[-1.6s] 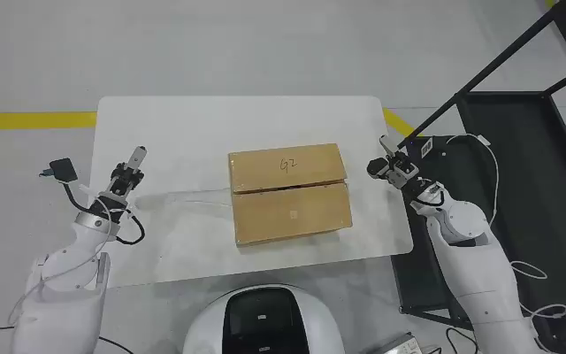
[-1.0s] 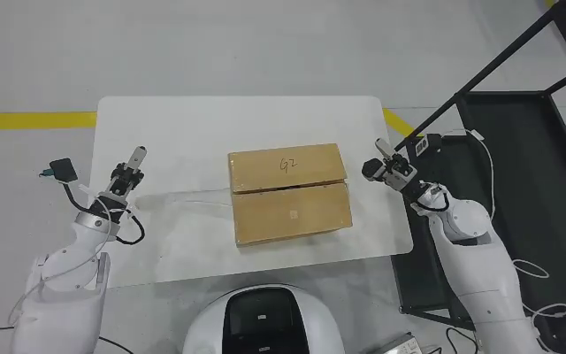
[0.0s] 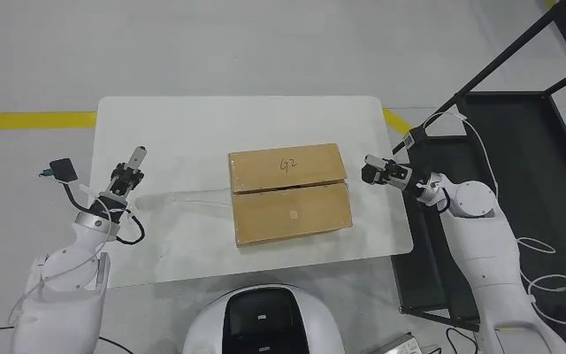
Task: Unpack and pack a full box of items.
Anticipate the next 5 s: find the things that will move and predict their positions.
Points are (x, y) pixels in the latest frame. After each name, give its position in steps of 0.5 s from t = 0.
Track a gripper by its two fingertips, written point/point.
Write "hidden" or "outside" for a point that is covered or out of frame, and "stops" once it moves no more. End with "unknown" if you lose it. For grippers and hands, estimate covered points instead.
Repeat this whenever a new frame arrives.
robot's left gripper: (135, 163)/(143, 149) (135, 163)/(143, 149) (135, 163)/(143, 149) (135, 163)/(143, 149) (135, 163)/(143, 149) (135, 163)/(143, 149) (135, 163)/(143, 149) (135, 163)/(143, 149) (135, 163)/(143, 149) (135, 163)/(143, 149) (187, 171)/(197, 170)
robot's right gripper: (368, 157)/(361, 169) (358, 174)/(353, 182) (347, 183)/(340, 190) (356, 184)/(342, 193) (367, 194)/(343, 202) (343, 242)/(331, 241) (331, 260)/(331, 255) (330, 256)/(331, 252) (332, 231)/(333, 233) (380, 192)/(361, 203) (413, 160)/(378, 179)

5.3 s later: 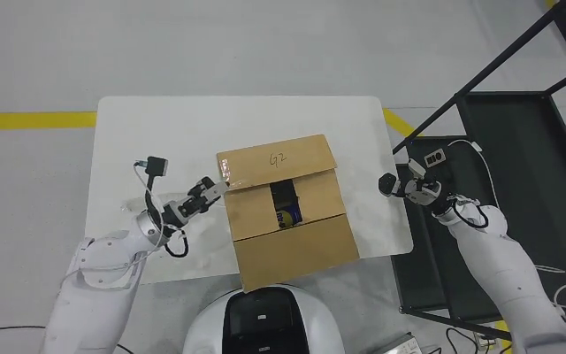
robot's left gripper: (220, 183)/(227, 185) (222, 182)/(229, 185) (248, 202)/(258, 199) (238, 166)/(239, 157) (238, 126)/(234, 103) (222, 127)/(237, 103) (198, 116)/(209, 98) (190, 162)/(190, 162) (198, 196)/(192, 210) (198, 196)/(192, 210) (192, 188)/(190, 195)
robot's right gripper: (413, 161)/(378, 179) (413, 161)/(378, 179) (413, 161)/(378, 179) (413, 161)/(378, 179) (413, 161)/(378, 179) (413, 161)/(378, 179) (407, 160)/(373, 179) (331, 178)/(319, 196) (297, 185)/(298, 202) (297, 185)/(298, 202) (275, 194)/(283, 208)

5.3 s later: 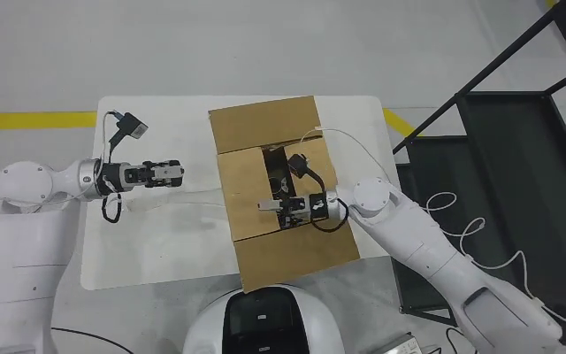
robot's left gripper: (187, 172)/(181, 171) (183, 158)/(165, 157) (184, 184)/(178, 182) (197, 196)/(202, 188) (216, 187)/(224, 182) (222, 167)/(234, 173) (270, 165)/(293, 157) (274, 165)/(296, 155) (283, 175)/(304, 158) (296, 168)/(314, 151) (311, 158)/(328, 149)
robot's right gripper: (260, 204)/(272, 216) (223, 221)/(232, 225) (187, 254)/(207, 248) (249, 200)/(252, 206) (297, 185)/(293, 197) (326, 173)/(317, 188) (345, 170)/(333, 188) (344, 170)/(332, 188) (344, 171)/(332, 190) (341, 188)/(330, 205) (342, 192)/(331, 208)

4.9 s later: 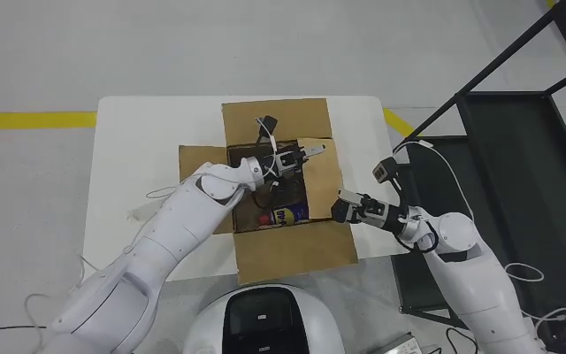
robot's left gripper: (307, 158)/(323, 147) (330, 153)/(349, 145) (347, 164)/(369, 155) (328, 162)/(349, 165) (271, 147)/(292, 152) (222, 141)/(238, 140) (189, 147)/(197, 144) (180, 175)/(183, 174) (165, 172)/(161, 175) stops
robot's right gripper: (341, 192)/(330, 208) (348, 221)/(332, 231) (360, 192)/(340, 209) (381, 169)/(364, 186) (355, 171)/(355, 190) (338, 171)/(338, 191) (322, 165)/(326, 178) (265, 183)/(303, 177) (259, 184)/(300, 174) (258, 185)/(300, 171) (248, 191)/(289, 172)

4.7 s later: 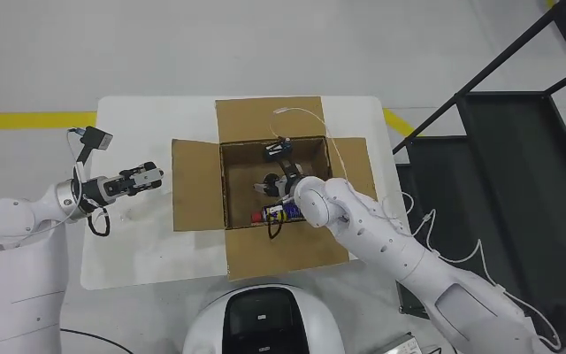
hollow metal cylinder: (272, 182) (271, 182) (271, 182) (292, 178) (313, 171) (328, 165) (343, 161) (358, 167) (372, 173) (381, 178) (381, 179)
robot's right gripper: (252, 188)/(294, 171) (246, 192)/(286, 174) (257, 183)/(272, 177) (276, 177)/(288, 172) (307, 172)/(320, 168) (307, 172)/(320, 168) (354, 151)/(368, 149) (386, 159)/(399, 161) (373, 168)/(385, 170) (373, 169)/(384, 172) (367, 168)/(389, 176)

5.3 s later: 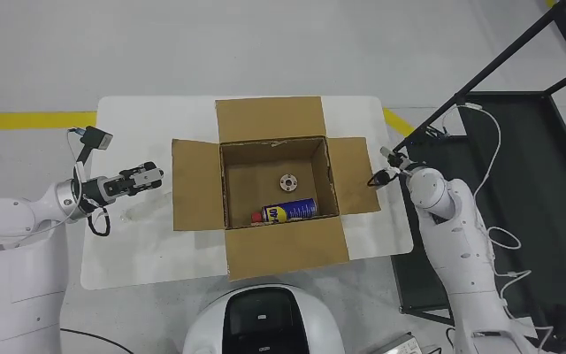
robot's right gripper: (379, 147)/(415, 166) (320, 148)/(359, 154) (280, 179)/(324, 172) (280, 179)/(324, 172) (280, 179)/(324, 172) (280, 179)/(324, 172) (258, 188)/(299, 174) (258, 185)/(298, 174) (262, 185)/(302, 175) (263, 186)/(302, 176) (272, 184)/(289, 179)

